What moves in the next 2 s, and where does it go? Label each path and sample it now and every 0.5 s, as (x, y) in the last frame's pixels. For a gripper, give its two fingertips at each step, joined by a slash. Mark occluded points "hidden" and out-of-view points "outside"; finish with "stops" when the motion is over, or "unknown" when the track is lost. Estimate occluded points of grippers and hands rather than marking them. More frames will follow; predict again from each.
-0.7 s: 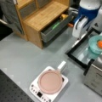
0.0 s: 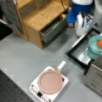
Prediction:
gripper: (76, 27)/(77, 36) (68, 28)/(71, 36) (62, 28)/(70, 35) (58, 28)/(69, 35) (60, 27)/(70, 34)

